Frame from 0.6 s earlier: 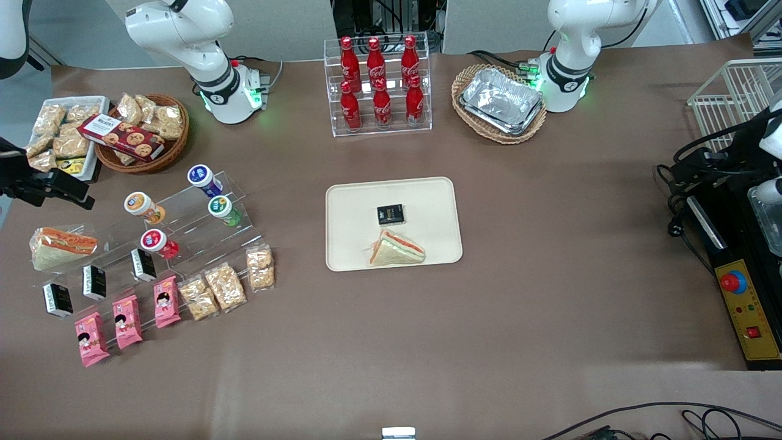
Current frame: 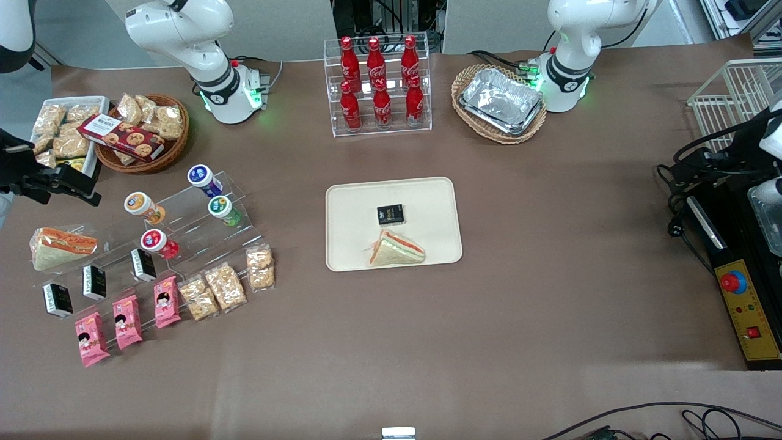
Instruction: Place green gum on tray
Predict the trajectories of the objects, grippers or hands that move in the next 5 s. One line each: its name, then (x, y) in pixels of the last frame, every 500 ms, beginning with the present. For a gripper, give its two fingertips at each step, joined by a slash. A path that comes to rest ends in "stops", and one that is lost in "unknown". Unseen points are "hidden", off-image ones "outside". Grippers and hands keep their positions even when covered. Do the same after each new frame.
gripper: (52, 200)/(98, 202) (72, 191)/(117, 191) (108, 174)/(150, 171) (127, 177)/(168, 173) (155, 194)/(193, 190) (184, 204)/(218, 201) (195, 209)/(229, 205) (199, 211)/(233, 207) (205, 211)/(235, 207) stops

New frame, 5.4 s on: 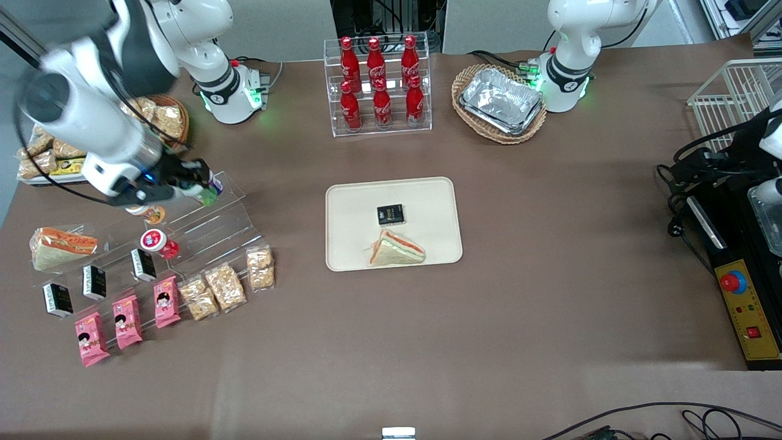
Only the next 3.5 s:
green gum bottle with white lid: (203, 192) (212, 155) (282, 159) (333, 179) (348, 192) hidden (351, 193) (351, 193)
gripper: (183, 188)/(206, 185) (197, 148)/(223, 147) (263, 150)/(289, 150) (323, 175)/(344, 176) (338, 192)/(357, 193) (343, 191)/(362, 192) (334, 192)/(365, 194) (283, 177)/(321, 181)

